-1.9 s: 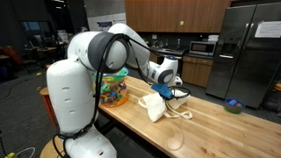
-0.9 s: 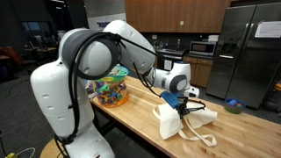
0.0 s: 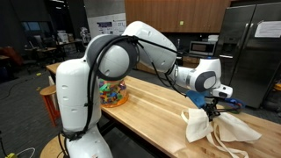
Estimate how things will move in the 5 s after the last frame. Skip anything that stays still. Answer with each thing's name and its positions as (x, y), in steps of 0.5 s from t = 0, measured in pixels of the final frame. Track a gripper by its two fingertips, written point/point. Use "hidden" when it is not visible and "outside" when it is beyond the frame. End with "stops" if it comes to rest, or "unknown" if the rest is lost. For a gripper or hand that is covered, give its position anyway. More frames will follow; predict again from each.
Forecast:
cream canvas tote bag: (218, 129) (219, 126) (197, 109) (183, 92) (176, 88) (186, 98) (206, 117) (209, 122) (186, 110) (164, 101) (148, 101)
gripper: (209, 121)/(209, 120) (211, 115)/(210, 115) (194, 94)/(194, 93) (183, 77)/(183, 77) (175, 73)/(174, 73) (181, 80)/(181, 79) (208, 98)/(208, 98) (214, 104)/(213, 104) (178, 97)/(178, 97) (157, 90)/(156, 89) (139, 92)/(138, 92)

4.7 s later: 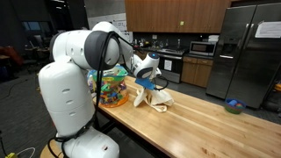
cream canvas tote bag: (154, 98) (143, 104) (145, 114) (154, 122) (173, 130) (195, 131) (202, 119) (193, 109) (184, 98) (167, 92) (155, 92)
gripper: (147, 89)/(147, 89) (135, 97)/(134, 97) (140, 112)/(140, 111) (154, 125)/(154, 125) (176, 133)/(176, 132) (197, 134)/(197, 134) (205, 114)/(204, 114) (195, 97)/(195, 97) (181, 87)/(180, 87) (164, 82)/(164, 82) (149, 84)/(149, 84)

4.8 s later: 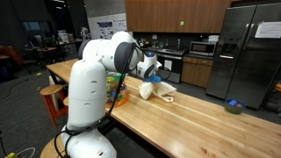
cream canvas tote bag: (158, 90) (152, 94) (158, 104) (169, 116) (182, 125) (194, 120) (192, 107) (183, 102) (179, 100) (168, 95) (157, 96)
gripper: (155, 82)/(154, 82) (148, 88)/(148, 88) (155, 100)/(155, 100) (169, 116)/(169, 116) (186, 131)/(185, 131) (196, 119)/(196, 119) (188, 98)/(187, 98) (178, 88)/(178, 88) (175, 90)/(175, 90) (168, 87)/(167, 87) (151, 84)/(151, 83)

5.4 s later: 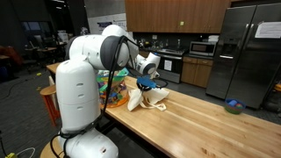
cream canvas tote bag: (148, 97) (151, 103) stops
gripper: (141, 90)/(141, 90) (146, 101)/(146, 100) stops

